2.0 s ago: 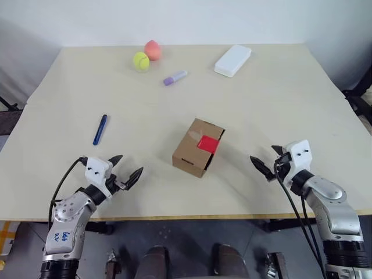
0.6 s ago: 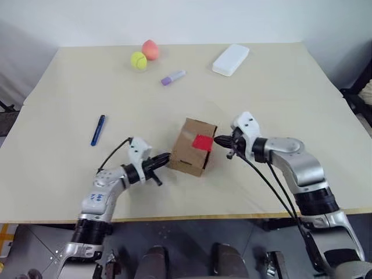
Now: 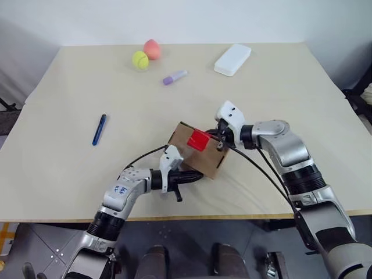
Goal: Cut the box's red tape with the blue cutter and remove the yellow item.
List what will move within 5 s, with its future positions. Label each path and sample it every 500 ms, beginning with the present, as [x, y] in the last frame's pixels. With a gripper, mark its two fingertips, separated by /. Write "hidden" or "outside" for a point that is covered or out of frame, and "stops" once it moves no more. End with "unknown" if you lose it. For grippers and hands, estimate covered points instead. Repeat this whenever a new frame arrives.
cardboard box with red tape: [198, 150] [206, 152] [209, 153] [214, 157] [220, 162] stops
left gripper: [203, 174]/[203, 176] [168, 168]/[169, 170] [181, 138]/[182, 141] [187, 142]/[187, 144] [192, 146]/[193, 148] [138, 159]/[148, 161] [77, 175]/[99, 177] [56, 152]/[84, 155] [91, 131]/[104, 132] [97, 130]/[112, 130] [103, 130]/[106, 131]
right gripper: [206, 131]/[206, 133] [242, 120]/[242, 122] [231, 169]/[231, 171] [237, 175]/[237, 177] [245, 182]/[245, 184] [257, 157]/[252, 165] [261, 128]/[251, 143] [255, 115]/[243, 133] [249, 112]/[238, 133] stops

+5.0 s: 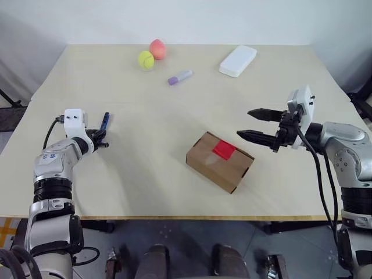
cardboard box with red tape: [219, 162] [219, 162] [213, 161] [212, 161] [211, 161] [209, 161] stops
blue cutter: [103, 127] [106, 131] [129, 174] [139, 191] [142, 195] [143, 196] [144, 198] [144, 198] [144, 198] [138, 181] [148, 133]
left gripper: [103, 130]/[106, 131] [106, 135]/[109, 137] [123, 177]/[124, 180] [133, 189]/[133, 196] [134, 194]/[134, 200] [136, 194]/[136, 201] [138, 196]/[138, 203] [138, 196]/[138, 203] [138, 197]/[138, 203] [132, 182]/[132, 187] [140, 135]/[144, 139]
right gripper: [247, 113]/[237, 133] [244, 109]/[234, 129] [216, 112]/[209, 138] [169, 169]/[169, 180] [158, 188]/[159, 193] [151, 190]/[152, 195] [149, 188]/[152, 193] [155, 191]/[156, 196] [145, 194]/[146, 199] [158, 144]/[158, 162] [185, 102]/[173, 115]

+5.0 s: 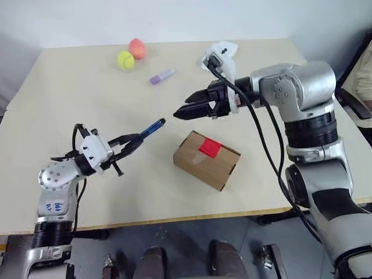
blue cutter: [148, 133] [166, 123] [168, 123] [172, 118] [181, 108] [204, 96] [228, 106] [227, 122] [228, 120] [228, 131] [223, 121]
left gripper: [140, 135]/[144, 139] [161, 125]/[165, 130] [162, 125]/[166, 130] [152, 120]/[161, 129] [132, 112]/[147, 132] [147, 127]/[160, 149] [192, 137]/[196, 147] [196, 147]/[199, 152] [199, 153]/[200, 155] stops
right gripper: [185, 102]/[173, 115] [172, 116]/[163, 128] [168, 120]/[163, 128] [171, 117]/[170, 121] [182, 104]/[182, 107] [206, 93]/[206, 97] [229, 104]/[229, 108] [227, 119]/[227, 124] [227, 117]/[227, 122] [226, 128]/[225, 133] [222, 119]/[221, 123]

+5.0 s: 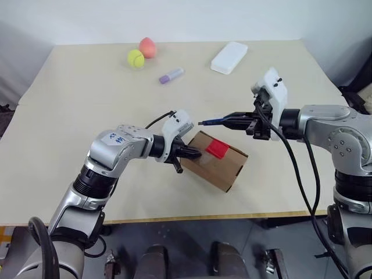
cardboard box with red tape: [213, 161] [215, 162] [218, 164] [220, 164] [221, 166] [221, 166] [221, 166] [221, 166] [219, 165] stops
blue cutter: [223, 121] [230, 131] [237, 137] [240, 137] [248, 144] [249, 146] [259, 154] [275, 138] [286, 141] [287, 155] [287, 156]
left gripper: [201, 153]/[202, 155] [202, 153]/[203, 155] [203, 153]/[205, 155] [207, 152]/[208, 155] [209, 153]/[210, 155] [210, 153]/[211, 155] [210, 153]/[211, 155] [209, 153]/[210, 155] [196, 153]/[198, 155] [180, 159]/[181, 161] [187, 175]/[188, 178]
right gripper: [222, 119]/[221, 123] [228, 129]/[227, 133] [234, 134]/[234, 139] [237, 135]/[237, 140] [253, 141]/[246, 149] [255, 143]/[247, 152] [266, 151]/[259, 160] [285, 138]/[276, 146] [293, 139]/[284, 144] [285, 138]/[275, 144] [266, 127]/[252, 140]

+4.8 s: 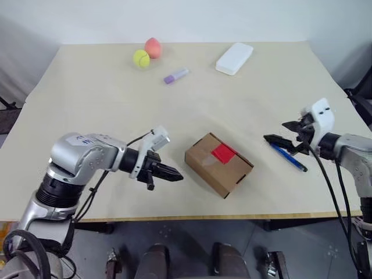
cardboard box with red tape: [218, 165] [217, 165] [198, 165] [188, 164] [189, 163] [190, 163] [195, 164] [196, 164] [192, 165] [187, 165] [191, 161]
blue cutter: [288, 156] [285, 155] hidden hidden hidden hidden [286, 155] [285, 155] [278, 153] [272, 152] hidden
left gripper: [183, 176]/[184, 178] [194, 174]/[195, 177] [179, 160]/[180, 163] [170, 150]/[170, 153] [176, 143]/[176, 146] [185, 143]/[186, 145] [186, 148]/[187, 150] [186, 150]/[186, 152] [183, 150]/[183, 153] [181, 151]/[182, 153] [184, 148]/[185, 151]
right gripper: [282, 124]/[263, 137] [243, 131]/[235, 145] [220, 143]/[217, 150] [207, 148]/[205, 152] [210, 134]/[203, 148] [216, 135]/[205, 157] [227, 148]/[219, 171] [229, 162]/[220, 176] [211, 166]/[206, 171] [198, 163]/[197, 165] [204, 158]/[204, 160]

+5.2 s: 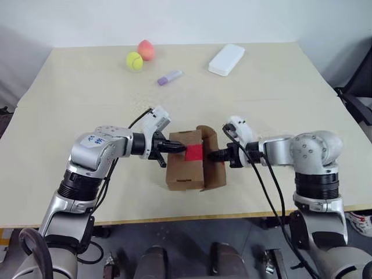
cardboard box with red tape: [194, 159] [203, 146] [194, 146] [192, 151] [189, 153] [192, 150] [199, 148] [202, 148] [201, 147] [196, 150] [198, 152]
yellow and white plush toy: hidden hidden hidden hidden hidden [174, 156] [182, 152] hidden [183, 152] [172, 156] [181, 154]
left gripper: [186, 147]/[187, 149] [183, 141]/[183, 143] [166, 145]/[166, 148] [172, 135]/[172, 137] [174, 147]/[175, 150] [160, 160]/[161, 163] [160, 158]/[161, 160] [168, 140]/[169, 142] [176, 149]/[176, 152] [156, 170]/[156, 173] [165, 160]/[165, 162]
right gripper: [208, 155]/[207, 158] [211, 126]/[210, 128] [199, 120]/[198, 122] [198, 126]/[197, 128] [200, 127]/[200, 130] [211, 125]/[211, 128] [217, 125]/[217, 127] [214, 127]/[214, 130] [214, 127]/[214, 130] [214, 126]/[214, 128] [215, 141]/[215, 144]

